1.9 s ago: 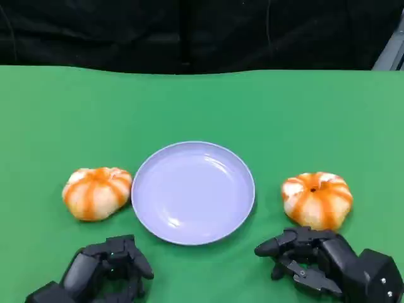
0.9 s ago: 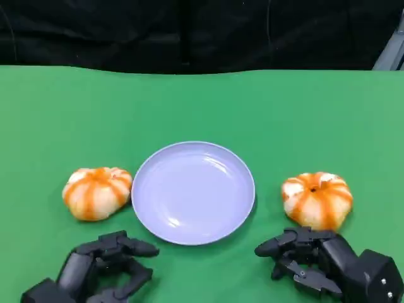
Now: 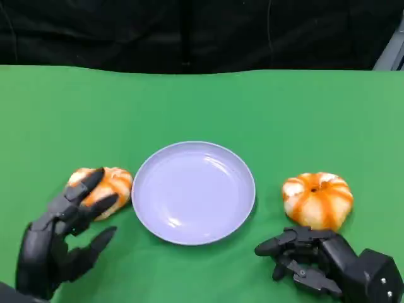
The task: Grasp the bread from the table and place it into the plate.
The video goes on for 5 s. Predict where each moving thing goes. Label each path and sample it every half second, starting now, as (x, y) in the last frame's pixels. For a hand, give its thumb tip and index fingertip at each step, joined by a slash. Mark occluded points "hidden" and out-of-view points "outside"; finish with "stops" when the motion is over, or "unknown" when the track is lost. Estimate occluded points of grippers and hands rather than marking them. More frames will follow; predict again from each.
left robot hand: (116, 228)/(103, 169) (109, 214)/(103, 151) (111, 211)/(108, 151) (109, 218)/(108, 159) (109, 221)/(105, 166) (111, 218)/(105, 168) (114, 215)/(107, 168) (116, 212)/(109, 170) (117, 210)/(110, 173) (116, 209)/(109, 174) (113, 206)/(104, 175)

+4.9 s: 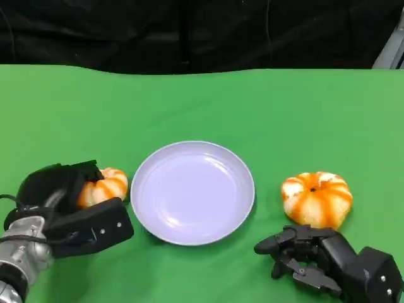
orange striped bread bun: (97, 190) (97, 180) (106, 162) (128, 146) (155, 155) (184, 176) (193, 182) (191, 178) (188, 184) (185, 190) (185, 190)
left robot hand: (114, 207)/(104, 177) (108, 202)/(102, 167) (115, 188)/(112, 150) (136, 176)/(135, 135) (161, 185)/(163, 144) (186, 204)/(192, 165) (194, 208)/(202, 167) (190, 205)/(200, 156) (190, 190)/(194, 131) (186, 173)/(183, 107) (162, 162)/(156, 98)

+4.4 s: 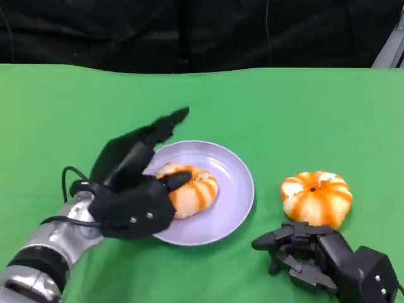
left robot hand: (191, 175)/(188, 109) (167, 164)/(161, 100) (143, 154)/(134, 91) (122, 155)/(110, 101) (104, 163)/(86, 122) (86, 172)/(62, 143) (94, 176)/(71, 148) (117, 203)/(107, 175) (116, 228)/(115, 202) (115, 253)/(122, 229) (114, 273)/(128, 250)

